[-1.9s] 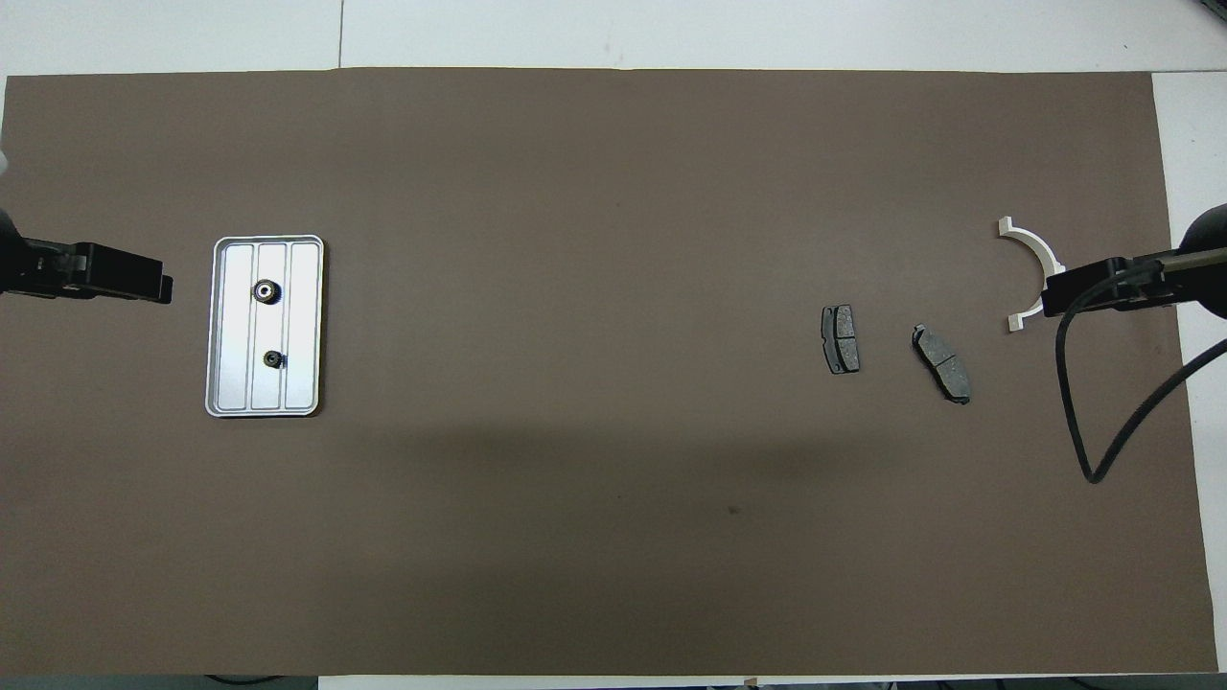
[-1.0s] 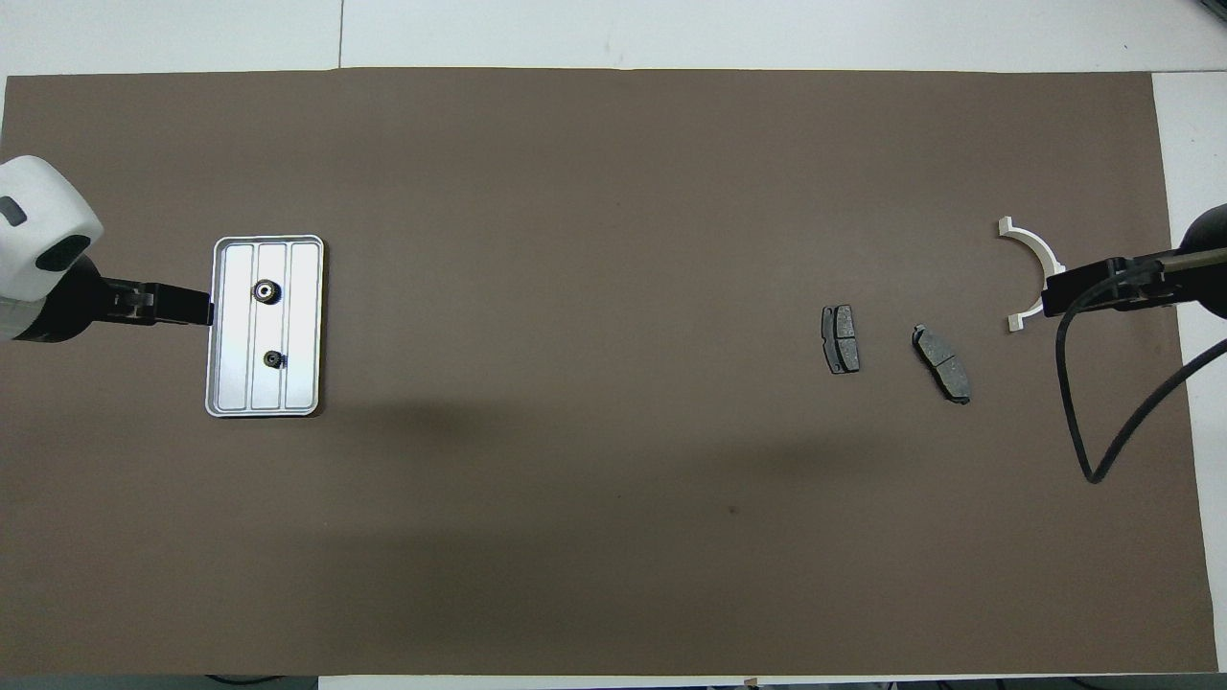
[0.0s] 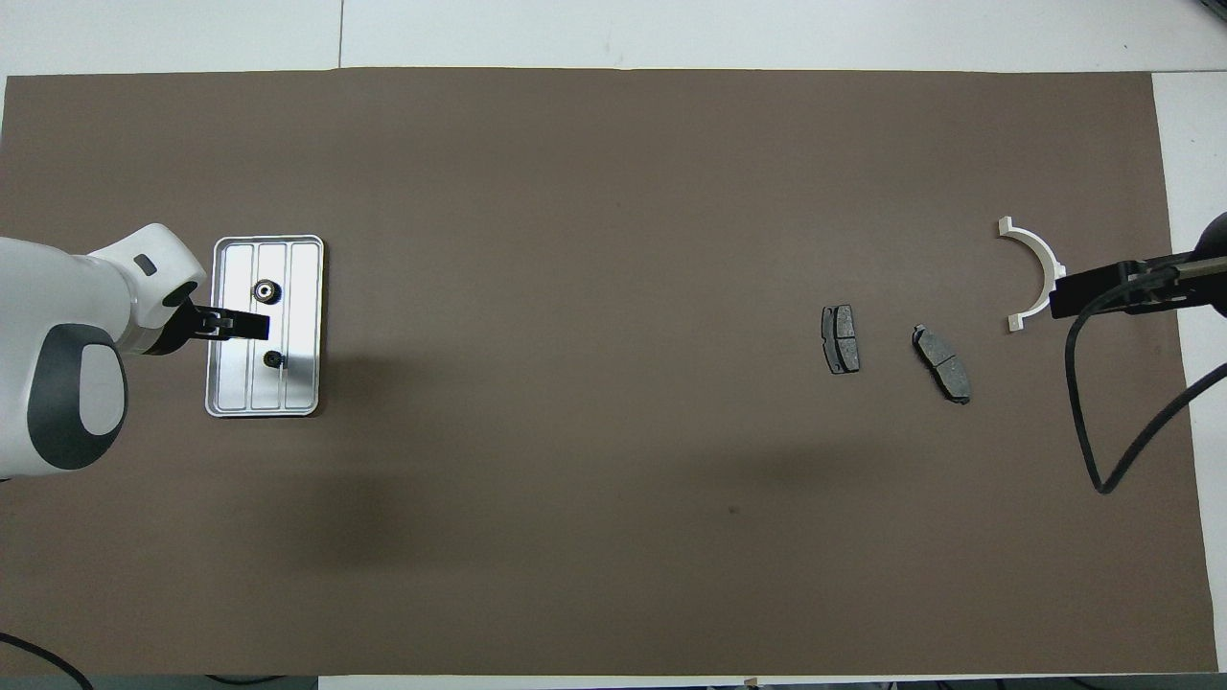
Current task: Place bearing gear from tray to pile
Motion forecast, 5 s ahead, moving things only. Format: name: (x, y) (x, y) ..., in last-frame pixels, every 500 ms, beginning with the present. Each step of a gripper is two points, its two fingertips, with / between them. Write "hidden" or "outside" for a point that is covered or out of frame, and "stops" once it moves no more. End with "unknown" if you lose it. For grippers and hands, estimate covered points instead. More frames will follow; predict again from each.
small black bearing gear: (274, 358) (274, 358) (274, 358) hidden hidden (277, 346) (318, 291) (525, 322) hidden hidden hidden
robot's left gripper: (259, 328)/(186, 324) (274, 342)/(205, 338) (285, 359)/(217, 356) (290, 361)/(228, 358) (290, 357)/(242, 355) (277, 346)/(260, 345) (305, 292)/(285, 294) (509, 338)/(491, 343) (549, 353)/(533, 359) (564, 358)/(548, 364) (573, 353)/(535, 366)
robot's right gripper: (1170, 293)/(1060, 304) (1139, 291)/(1034, 301) (1117, 295)/(1016, 297) (1037, 289)/(945, 283) (973, 288)/(887, 277) (912, 286)/(832, 273) stops

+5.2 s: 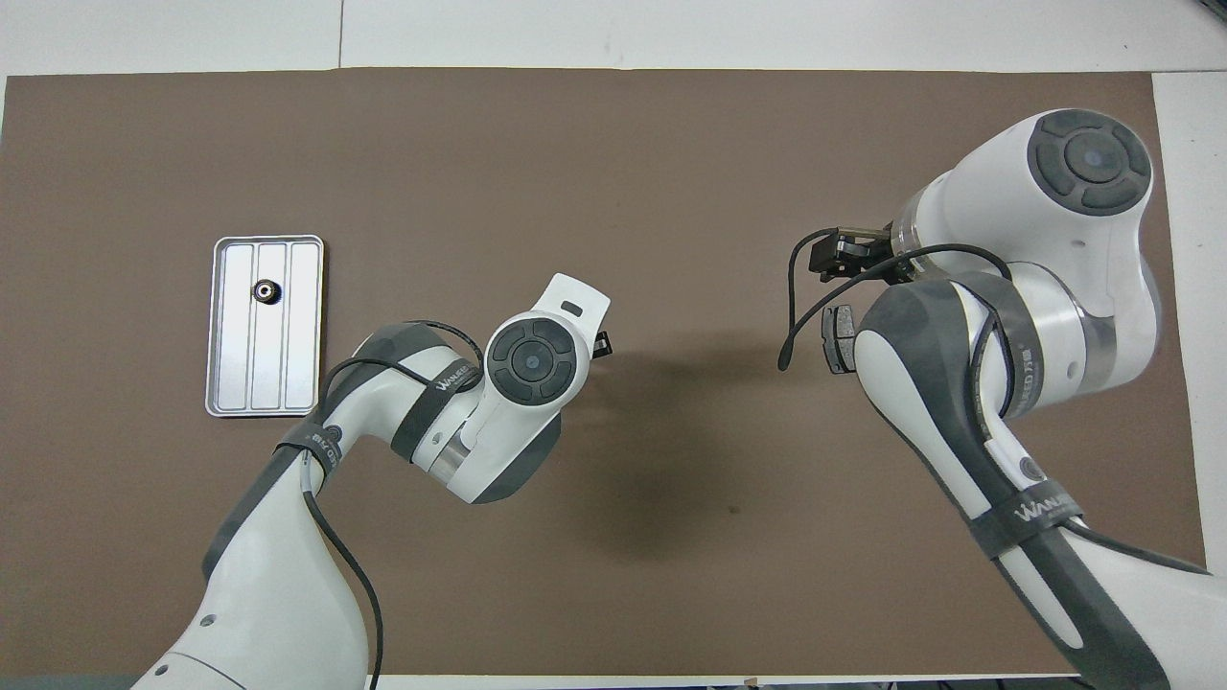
black bearing gear with silver centre: (267, 291) hidden (267, 291) (267, 291) (267, 291) hidden hidden hidden (270, 289) (257, 269) (253, 245)
robot's left gripper: (578, 348)/(525, 366) (424, 267)/(355, 277) (225, 238)/(151, 238) (251, 259)/(191, 258) (272, 289)/(215, 289) (282, 300)/(227, 299) (289, 294)/(235, 294) (287, 291)/(240, 292) (277, 289)/(253, 289) (260, 268)/(235, 268) (260, 245)/(233, 246)
robot's right gripper: (905, 287)/(827, 272) (887, 294)/(811, 273) (771, 341)/(698, 307) (690, 337)/(620, 299) (618, 353)/(556, 317) (581, 351)/(524, 314) (580, 366)/(524, 329) (580, 387)/(525, 351) (583, 397)/(532, 365) (580, 387)/(535, 358) (579, 382)/(546, 360)

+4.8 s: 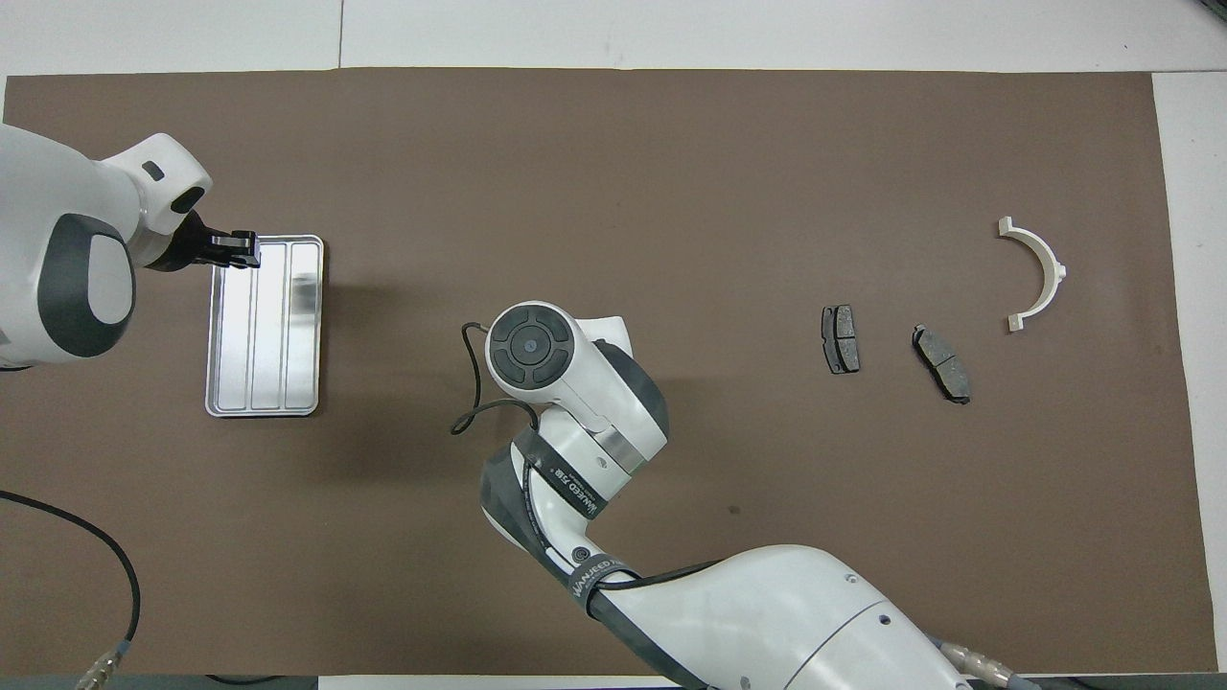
black bearing gear with silver centre: (245, 251) (263, 239) (291, 238) (343, 242) (467, 271) hidden hidden hidden hidden hidden (602, 362)
robot's left gripper: (241, 249)/(215, 249) (276, 246)/(249, 247) (297, 245)/(270, 247) (312, 248)/(285, 251) (474, 291)/(448, 297) (585, 355)/(560, 363) (608, 358)/(585, 365) (610, 356)/(587, 363) (611, 357)/(584, 366) (621, 329)/(558, 349) (426, 225)/(344, 245)
robot's right gripper: (580, 384)/(540, 358) (574, 377)/(555, 365) (572, 376)/(559, 367) (618, 335)/(603, 326) (769, 263)/(749, 260) (896, 215)/(877, 217) (898, 218)/(881, 220) (911, 217)/(894, 219) (921, 216)/(905, 218) (923, 216)/(900, 218) (941, 209)/(874, 219)

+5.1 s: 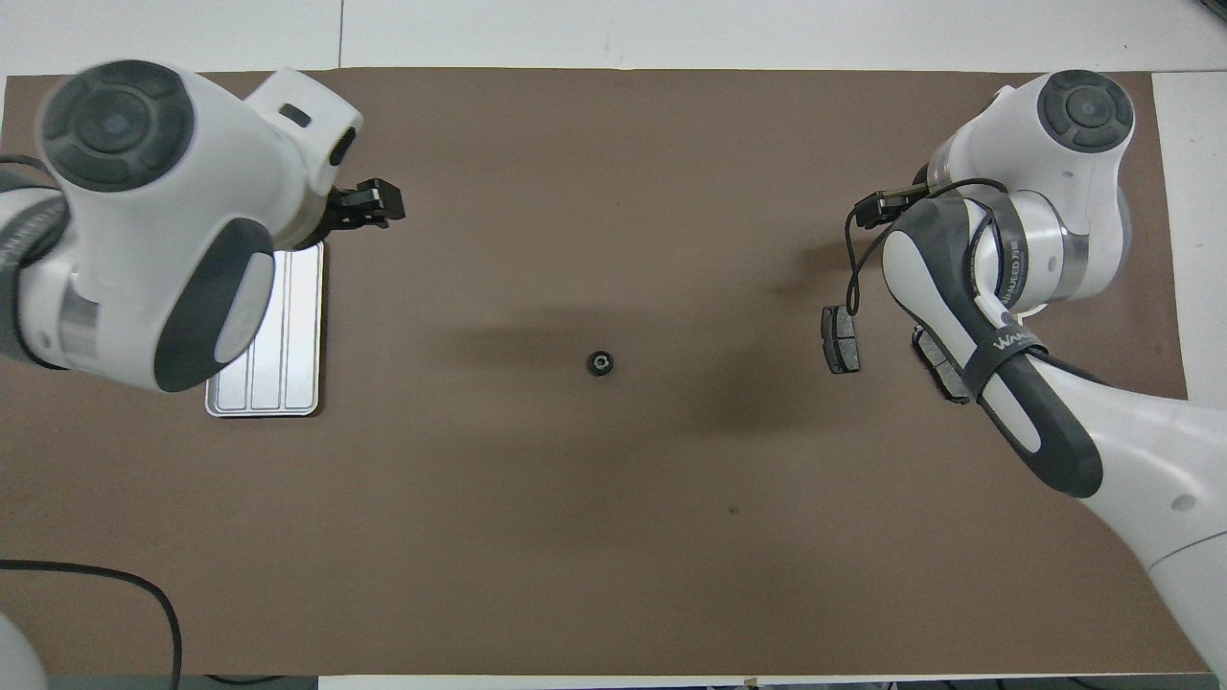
robot's left gripper: (379, 216)/(292, 234) (115, 229)/(6, 244) (35, 279)/outside (66, 309)/outside (71, 313)/outside (76, 324)/outside (87, 325)/outside (104, 326)/outside (114, 327)/outside (122, 327)/(8, 327) (127, 328)/(12, 328)
robot's right gripper: (937, 210)/(869, 219) (838, 256)/(763, 243) (720, 319)/(653, 282) (669, 353)/(606, 315) (630, 370)/(573, 334) (628, 370)/(573, 336) (623, 369)/(581, 343) (613, 363)/(593, 350) (636, 346)/(615, 333) (780, 266)/(753, 259) (860, 234)/(834, 231)

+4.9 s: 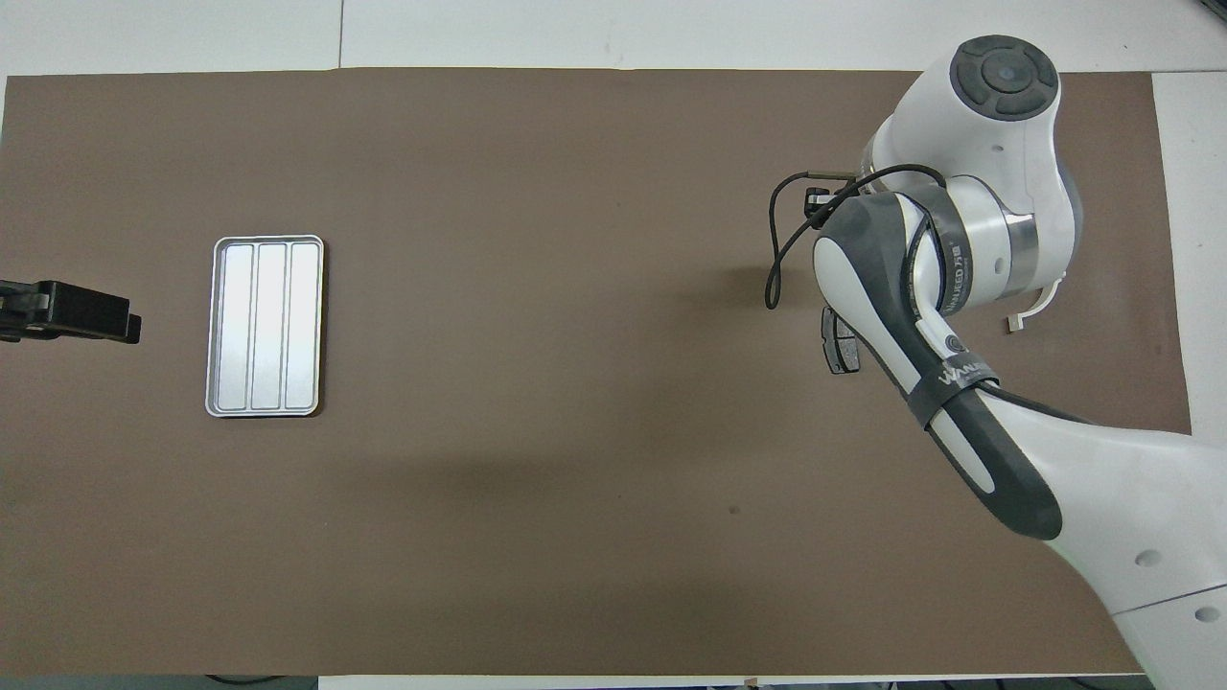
robot's right gripper: (855, 236)/(828, 232) (861, 231)/(836, 229) (861, 227)/(838, 225) (873, 225)/(836, 223) (911, 224)/(842, 219) (962, 231)/(886, 238) (1051, 250)/(958, 258) (1139, 351)/(1028, 351) (1149, 350)/(1038, 345) (1151, 332)/(1041, 327) (1158, 330)/(1045, 326)

